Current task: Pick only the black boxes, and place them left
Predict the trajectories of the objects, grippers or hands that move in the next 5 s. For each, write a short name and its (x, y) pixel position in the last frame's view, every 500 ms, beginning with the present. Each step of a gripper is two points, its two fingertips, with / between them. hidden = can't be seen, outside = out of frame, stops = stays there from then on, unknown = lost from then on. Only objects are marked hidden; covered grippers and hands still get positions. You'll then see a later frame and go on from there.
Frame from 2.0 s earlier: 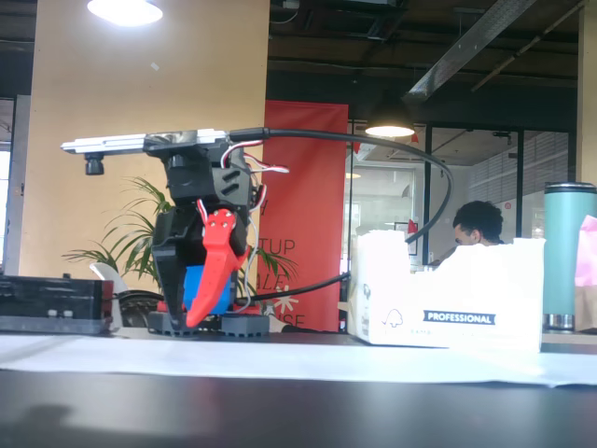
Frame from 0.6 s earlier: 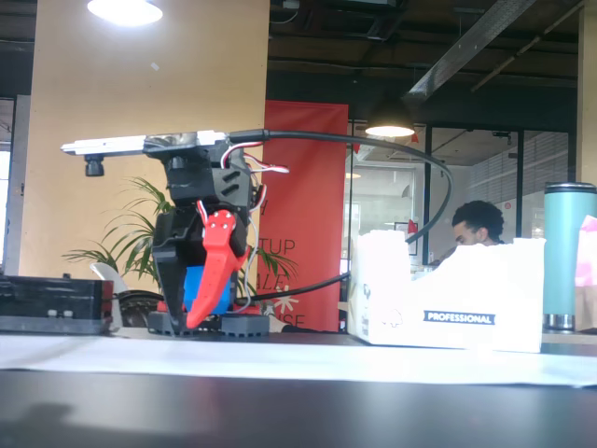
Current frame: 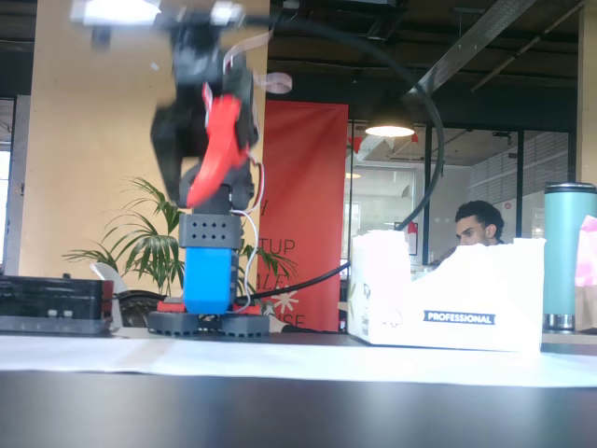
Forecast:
black and white box: hidden hidden hidden hidden hidden hidden (194, 152) (303, 187) (413, 221) (468, 278) (474, 301)
black and white box: hidden hidden hidden hidden hidden hidden hidden hidden (1, 301) (34, 304) (94, 307)
green cube: hidden (3, 328) (36, 329) (69, 330) (98, 331) (129, 332) (185, 334) (245, 335) (306, 337) (369, 340) (426, 342)
red cube: hidden hidden hidden hidden hidden hidden (16, 338) (85, 340) (155, 342) (234, 345) (306, 347)
black and red gripper: (174, 203)/(190, 205) (134, 90)/(262, 104) (83, 161)/(165, 167) (31, 232)/(67, 230) (0, 299)/(12, 295) (30, 288)/(43, 289) (171, 177)/(234, 182) (282, 211)/(339, 207) (392, 245)/(443, 232) (435, 260)/(498, 240) (371, 213)/(467, 197)

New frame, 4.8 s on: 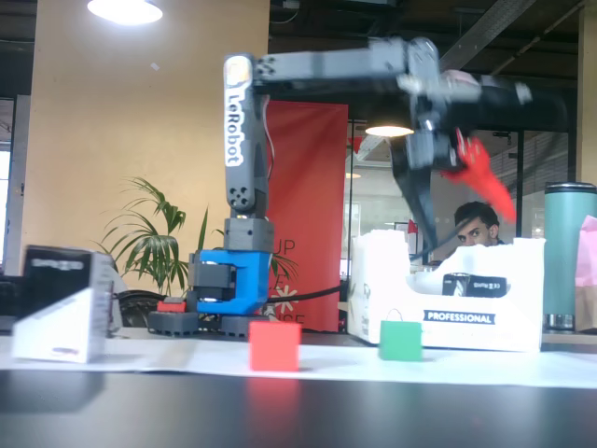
black and white box: (63, 305) (139, 309) (211, 312) (267, 314) (313, 290) (357, 250) (400, 210) (421, 253) (428, 297) stops
black and white box: hidden hidden (3, 299) (17, 299) (57, 301) (110, 303) (162, 305) (206, 307) (238, 309) (264, 310) (288, 311)
green cube: (401, 341) (464, 343) (521, 346) (566, 347) hidden hidden hidden hidden hidden hidden hidden
red cube: (275, 346) (352, 349) (422, 352) (477, 354) hidden hidden hidden hidden hidden hidden hidden
orange cube: hidden (51, 325) (84, 326) (130, 328) (173, 329) (219, 331) (264, 333) (300, 334) (324, 335) (343, 336) (362, 337)
black and red gripper: (432, 250)/(513, 221) (281, 157)/(399, 161) (167, 159)/(315, 165) (184, 271)/(340, 252) (255, 304)/(389, 279) (316, 266)/(415, 245) (376, 227)/(441, 211) (396, 226)/(451, 229) (397, 236)/(468, 242) (405, 201)/(491, 183) (379, 169)/(466, 117)

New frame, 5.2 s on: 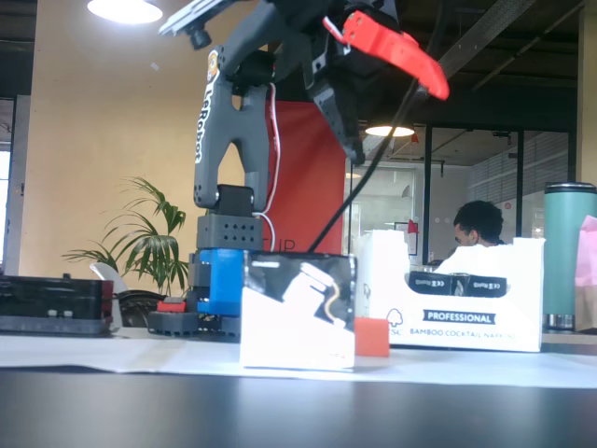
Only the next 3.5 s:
black and white box: (298, 312) (330, 313) (346, 310) (408, 202) (469, 94) (445, 143) (421, 192) (397, 241)
orange cube: (369, 337) (395, 338) (412, 339) (427, 339) (441, 339) stops
black and red gripper: (359, 164)/(444, 98) (291, 265)/(340, 214) (314, 334)/(352, 341) (393, 226)/(431, 210) (471, 119)/(511, 80) (400, 112)/(432, 87) (329, 105)/(353, 95) (258, 99)/(274, 102)

